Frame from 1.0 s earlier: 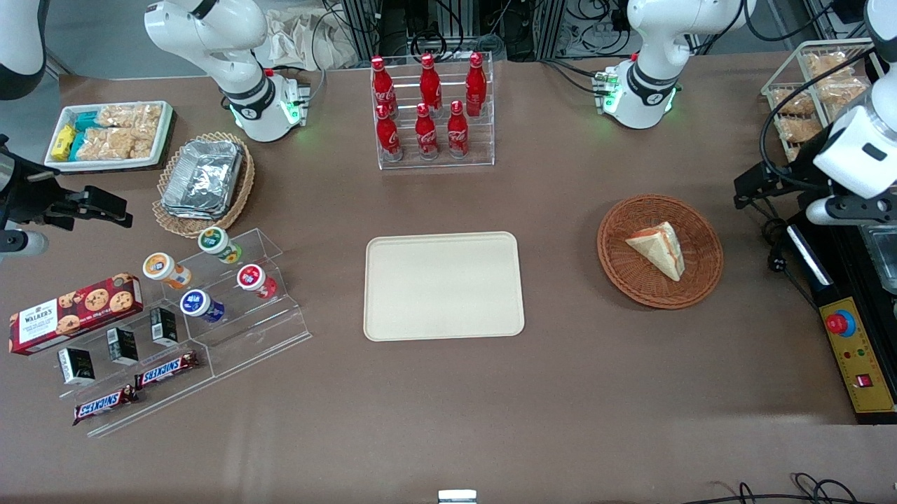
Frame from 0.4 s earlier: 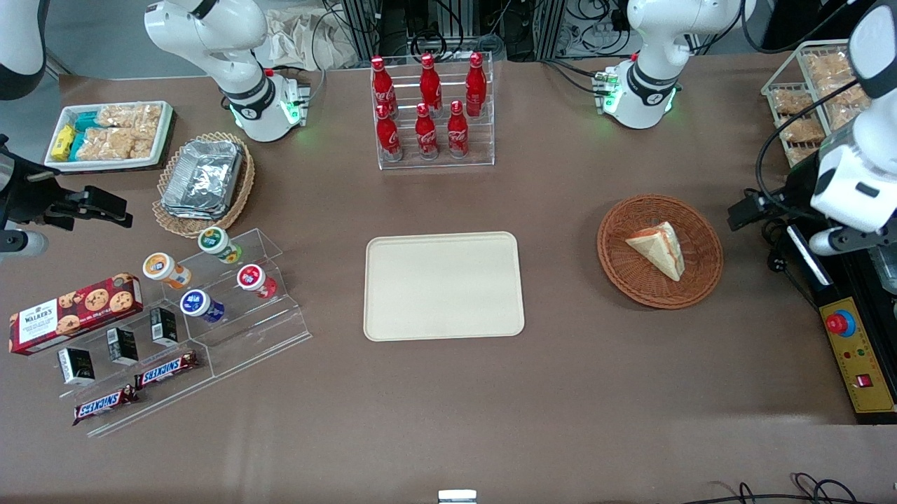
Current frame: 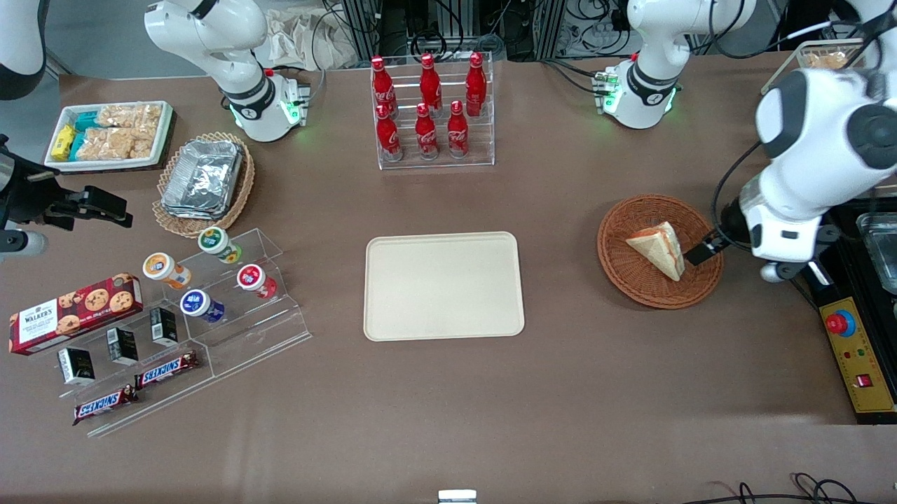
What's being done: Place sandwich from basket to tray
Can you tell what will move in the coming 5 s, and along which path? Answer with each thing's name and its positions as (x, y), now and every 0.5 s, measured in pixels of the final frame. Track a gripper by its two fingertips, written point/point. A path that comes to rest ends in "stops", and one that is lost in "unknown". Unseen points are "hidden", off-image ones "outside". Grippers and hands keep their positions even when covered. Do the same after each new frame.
triangular sandwich: (659, 249) (659, 249) (659, 249) (659, 249) (673, 254) (698, 230) (613, 244) (529, 266) (506, 282) (498, 287) (499, 287)
gripper: (689, 260)/(722, 233) (668, 254)/(690, 225) (656, 256)/(675, 229) (652, 256)/(665, 239) (666, 256)/(672, 248) (699, 221)/(710, 216) (613, 212)/(627, 211) (508, 252)/(520, 252) (496, 275)/(506, 275) (492, 278)/(505, 278) (478, 284)/(515, 282)

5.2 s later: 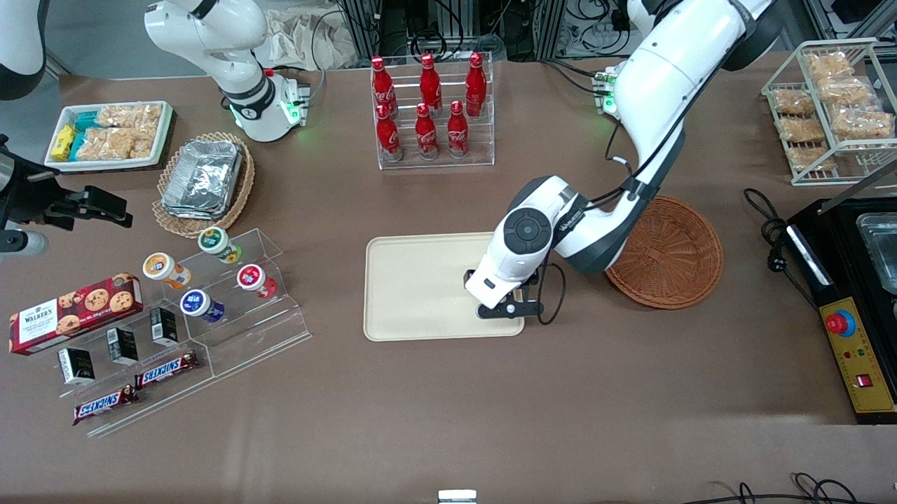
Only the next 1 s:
gripper: (476, 288)/(515, 286) (535, 309)/(583, 298) (639, 280)/(694, 273)

